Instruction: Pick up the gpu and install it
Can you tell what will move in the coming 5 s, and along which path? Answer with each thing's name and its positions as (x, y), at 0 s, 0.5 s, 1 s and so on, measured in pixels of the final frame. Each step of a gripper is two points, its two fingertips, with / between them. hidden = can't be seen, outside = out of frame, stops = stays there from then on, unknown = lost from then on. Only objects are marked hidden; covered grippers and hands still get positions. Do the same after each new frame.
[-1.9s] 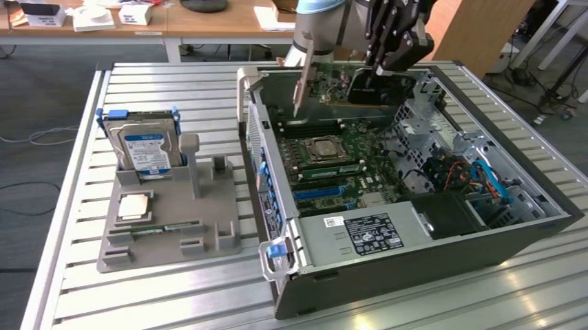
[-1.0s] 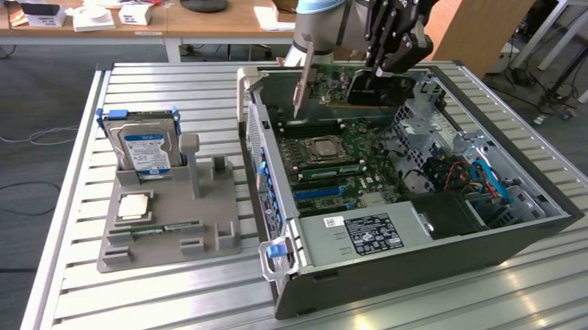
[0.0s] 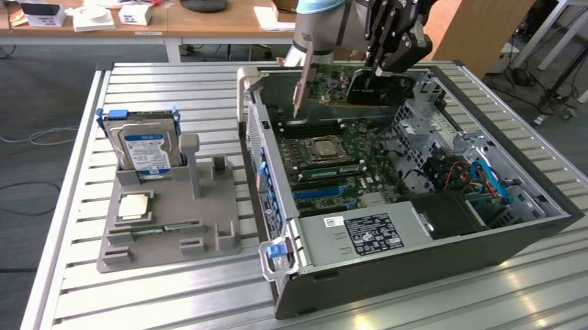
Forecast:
green graphics card: (353, 85) (352, 87) (352, 89) (351, 92) (351, 93) (350, 95) (350, 96) (350, 98) (350, 100) (349, 101) (348, 105)
gripper: (367, 78)/(371, 86) (366, 80)/(370, 88) (366, 81)/(370, 89) (365, 84)/(369, 92) (364, 88)/(367, 96) (364, 88)/(367, 96) (363, 89)/(367, 97) (363, 89)/(367, 97) (362, 91)/(367, 99) (362, 92)/(367, 100) (360, 97)/(365, 105)

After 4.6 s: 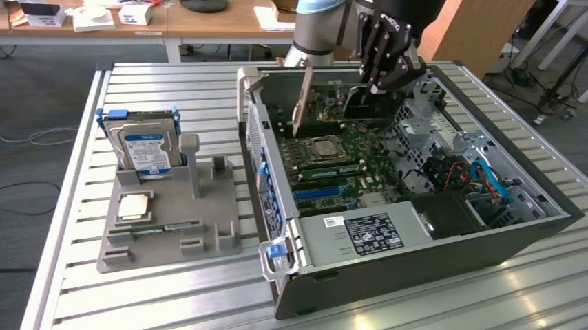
green graphics card: (349, 102) (348, 106) (347, 111) (345, 114) (344, 118) (343, 121) (342, 124) (341, 128) (340, 131) (339, 135) (337, 139)
gripper: (361, 93)/(366, 101) (360, 98)/(364, 106) (358, 103)/(363, 111) (358, 104)/(362, 112) (357, 106)/(362, 114) (355, 110)/(360, 118) (354, 115)/(358, 123) (352, 119)/(357, 127) (351, 123)/(355, 131) (350, 127)/(354, 135) (349, 131)/(353, 139)

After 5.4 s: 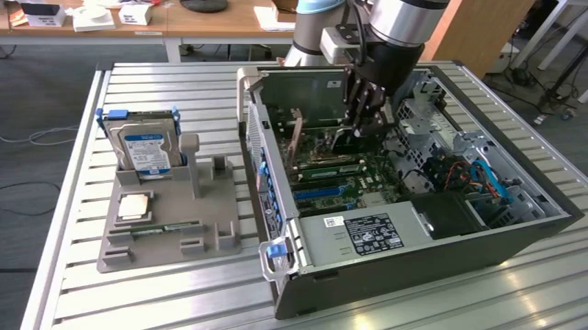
green graphics card: (336, 142) (336, 143) (335, 144) (334, 145) (334, 146) (334, 148) (333, 150) (332, 152) (331, 154) (330, 156) (329, 159)
gripper: (348, 133)/(352, 141) (347, 135)/(351, 143) (347, 136)/(351, 144) (346, 137)/(350, 145) (346, 138)/(350, 146) (345, 139)/(350, 148) (344, 142)/(348, 150) (343, 144)/(347, 152) (342, 147)/(346, 155) (341, 149)/(345, 157) (340, 152)/(344, 160)

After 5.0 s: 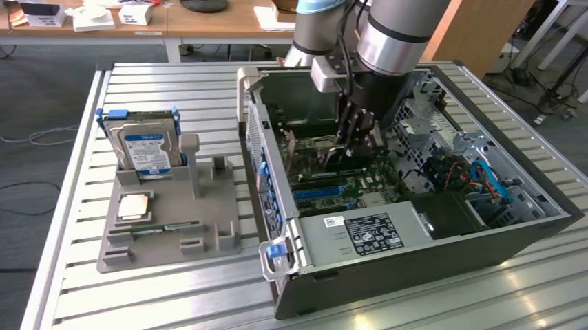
green graphics card: (329, 159) (328, 161) (327, 163) (326, 165) (326, 167) (325, 168) (324, 170) (324, 171) stops
gripper: (340, 152)/(344, 160) (339, 154)/(343, 162) (338, 156)/(342, 164) (338, 158)/(341, 166) (337, 160)/(341, 168) (337, 162)/(340, 170) (336, 163)/(340, 171) (336, 164)/(339, 172) stops

